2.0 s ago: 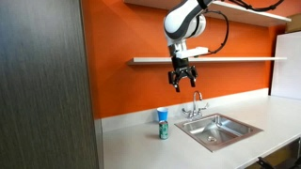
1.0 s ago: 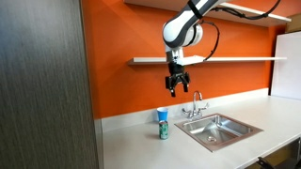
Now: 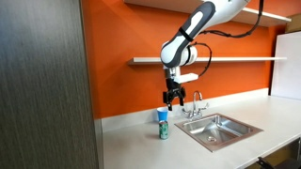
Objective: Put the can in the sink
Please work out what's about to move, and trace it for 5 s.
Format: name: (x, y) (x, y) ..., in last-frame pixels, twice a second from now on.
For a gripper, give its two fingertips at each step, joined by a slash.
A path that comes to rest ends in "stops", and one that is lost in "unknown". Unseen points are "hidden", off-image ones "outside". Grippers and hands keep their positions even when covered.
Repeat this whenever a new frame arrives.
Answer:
gripper: (181, 105)/(171, 110) (178, 112)/(168, 117) (174, 118)/(165, 123) (174, 122)/(164, 127) (172, 124)/(163, 129) (171, 124)/(162, 129) (169, 124)/(160, 129) (169, 124)/(159, 129) (168, 124)/(159, 128) (167, 126)/(160, 129) (167, 126)/(161, 129)

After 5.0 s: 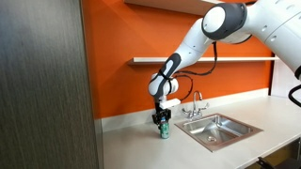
green soda can: (164, 130) (164, 129) (164, 128) (163, 123) (168, 122) (177, 122) (188, 121) (199, 121) (208, 120) (212, 121) (211, 124)
gripper: (167, 126)/(161, 129) (167, 125)/(161, 129) (167, 124)/(160, 127) (166, 118)/(159, 121) (170, 119)/(163, 122) (180, 118)/(173, 121) (192, 118)/(184, 120) (203, 118)/(195, 120) (213, 118)/(204, 119) (216, 118)/(207, 119) (216, 122)/(207, 123)

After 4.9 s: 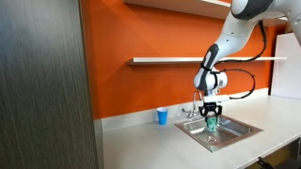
green soda can: (212, 123) (210, 127) (207, 130) (205, 133) (205, 135) (205, 137) (205, 138) (205, 139) stops
gripper: (216, 121)/(207, 122) (214, 125)/(206, 126) (211, 127)/(203, 128) (209, 131)/(201, 132) (209, 134)/(201, 135) (209, 136)/(201, 137) (209, 138)/(200, 139) (209, 139)/(201, 140) (209, 139)/(201, 140) (211, 138)/(199, 140) (211, 138)/(198, 139)

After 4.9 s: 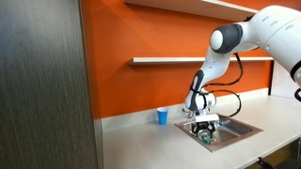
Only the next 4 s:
gripper: (211, 138)/(198, 139) (210, 135)/(197, 137) (210, 131)/(197, 132) (209, 125)/(196, 126) (209, 121)/(196, 122) (209, 120)/(196, 123) (211, 122)/(198, 125) (214, 126)/(200, 129) (215, 127)/(201, 130)

